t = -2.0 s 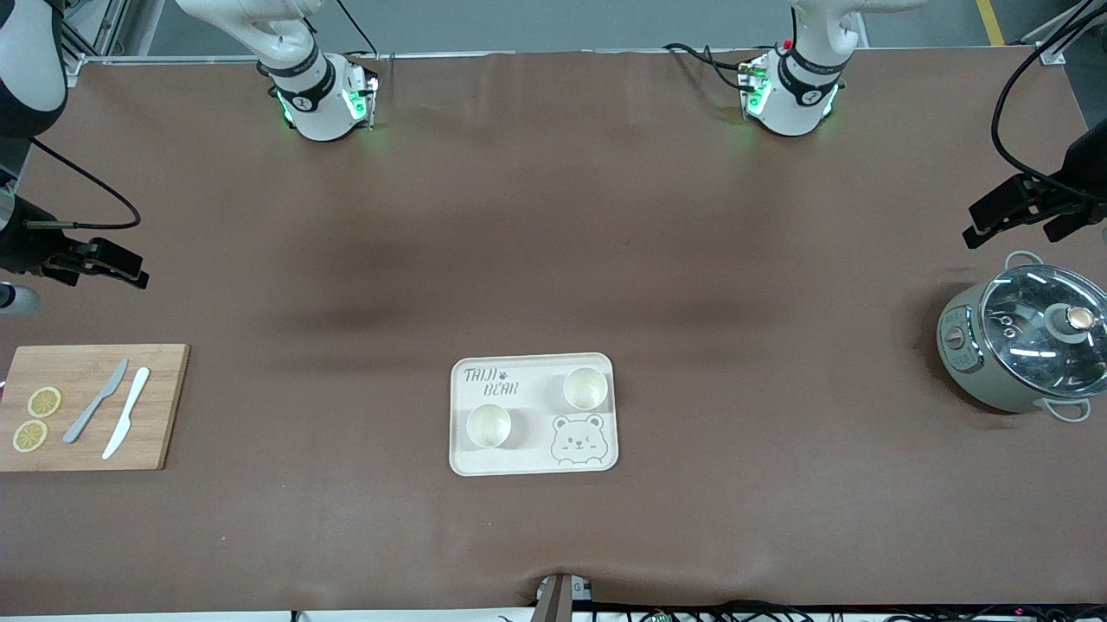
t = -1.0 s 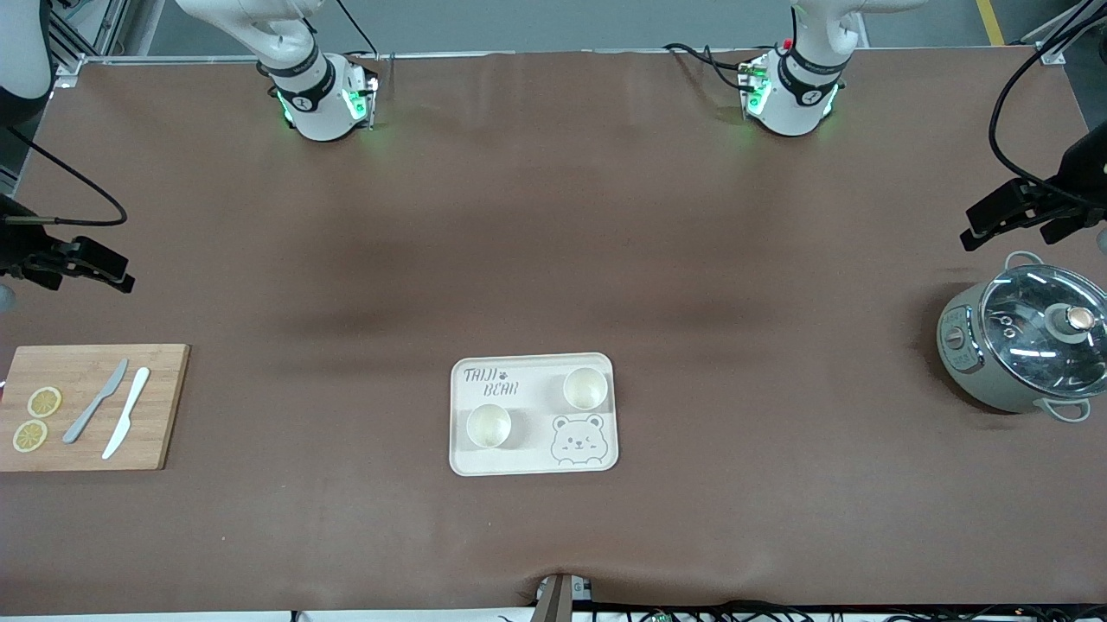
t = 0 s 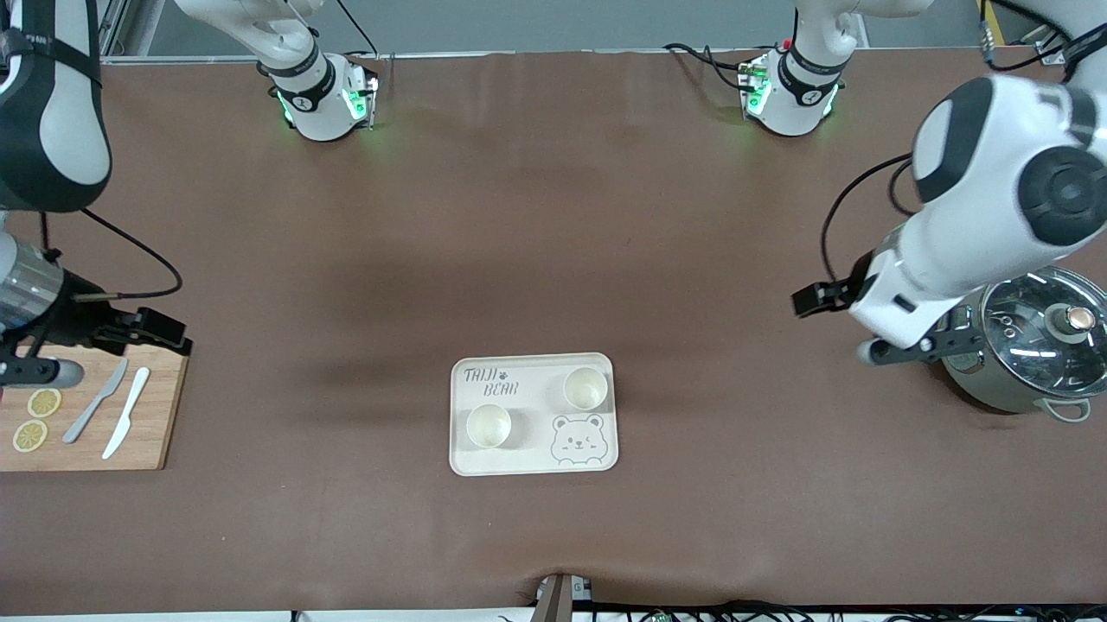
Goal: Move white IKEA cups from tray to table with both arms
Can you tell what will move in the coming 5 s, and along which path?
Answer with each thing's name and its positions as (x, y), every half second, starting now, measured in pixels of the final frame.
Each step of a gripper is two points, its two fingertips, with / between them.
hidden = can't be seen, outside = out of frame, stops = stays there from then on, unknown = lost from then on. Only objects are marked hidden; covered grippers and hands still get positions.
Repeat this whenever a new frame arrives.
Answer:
white cup: (490, 425) (490, 425) (490, 425) (490, 425) (490, 425) (490, 425) (490, 425) (488, 423) (487, 420) (485, 418) (445, 421)
white cup: (585, 389) (585, 389) (585, 389) (585, 389) (585, 389) (585, 389) (585, 389) (600, 397) (625, 411) (649, 425) (697, 439)
robot's left gripper: (804, 310)/(865, 302) (721, 363)/(775, 345) (663, 394)/(709, 371) (614, 393)/(658, 371) (597, 388)/(640, 368) (583, 383)/(624, 364) (588, 382)/(617, 367) (601, 377)/(602, 376) (605, 382)/(607, 381) (653, 415)/(654, 414) (708, 432)/(709, 431)
robot's right gripper: (129, 349)/(188, 349) (214, 381)/(270, 384) (316, 406)/(369, 412) (368, 406)/(419, 411) (410, 404)/(460, 407) (438, 407)/(485, 410) (444, 410)/(490, 414) (446, 412)/(491, 416) (464, 417)/(476, 419) (470, 419)/(472, 419) (442, 415)/(444, 415)

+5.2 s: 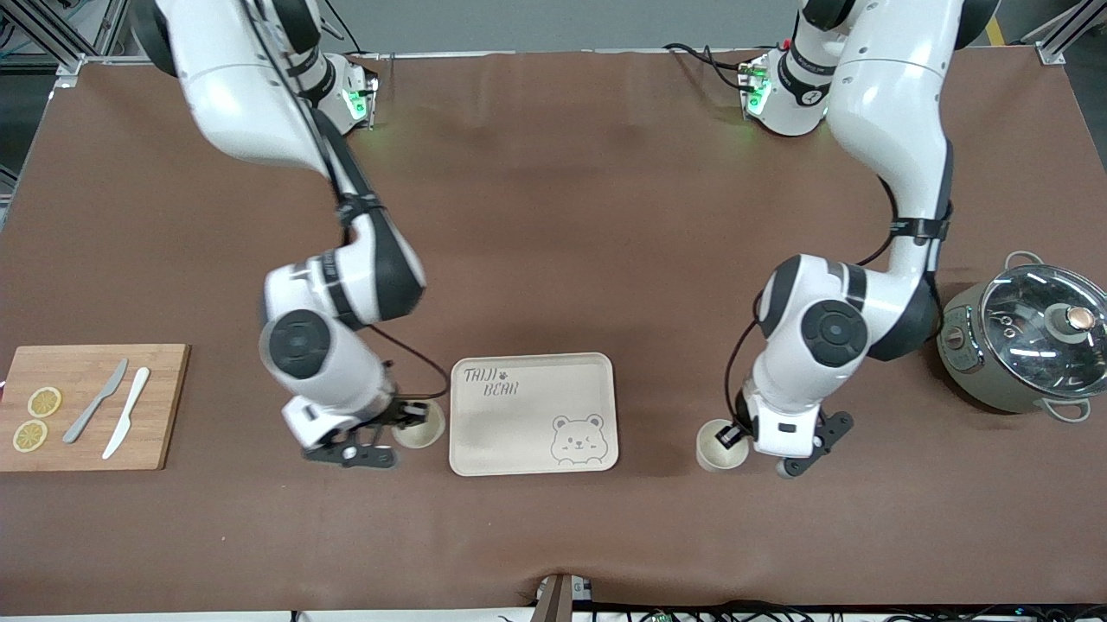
white cup: (420, 423) (305, 430) (265, 431) (256, 430) stops
white cup: (721, 444) (777, 437) (830, 431) (856, 427) stops
robot's left gripper: (732, 435)/(733, 434) (789, 430)/(790, 429) (852, 428)/(853, 427) (881, 422)/(883, 421) (875, 419)/(876, 419) (870, 419)/(875, 417) (860, 423)/(887, 415) (869, 434)/(917, 421) (890, 416)/(945, 404) (925, 357)/(988, 348) (976, 300)/(1047, 291)
robot's right gripper: (402, 422)/(405, 422) (271, 438)/(273, 438) (240, 435)/(243, 435) (238, 439)/(240, 439) (235, 441)/(237, 441) (235, 442)/(237, 441) (237, 442)/(239, 441) (224, 447)/(246, 440) (194, 442)/(244, 424) (115, 367)/(175, 352) (21, 201)/(93, 197)

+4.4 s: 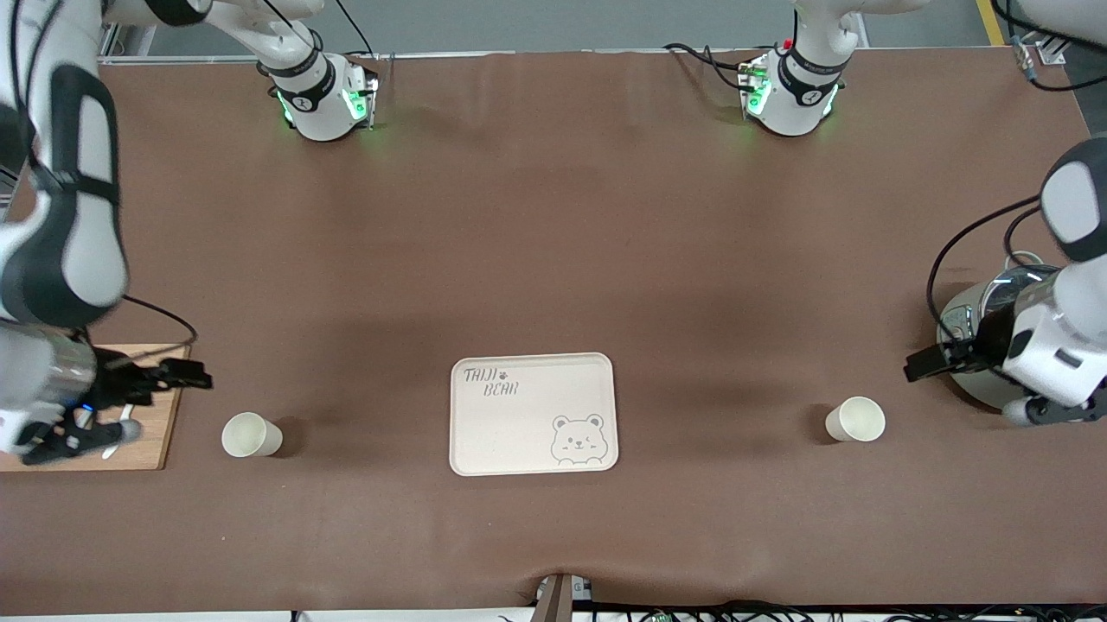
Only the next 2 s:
robot's left gripper: (909, 376)/(970, 366) (964, 312)/(1033, 303) (989, 286)/(1062, 277) (984, 276)/(1057, 268) (987, 276)/(1060, 268)
robot's right gripper: (154, 398)/(209, 382) (35, 236)/(105, 227) (16, 161)/(91, 161) (31, 173)/(108, 173) (14, 192)/(93, 195)

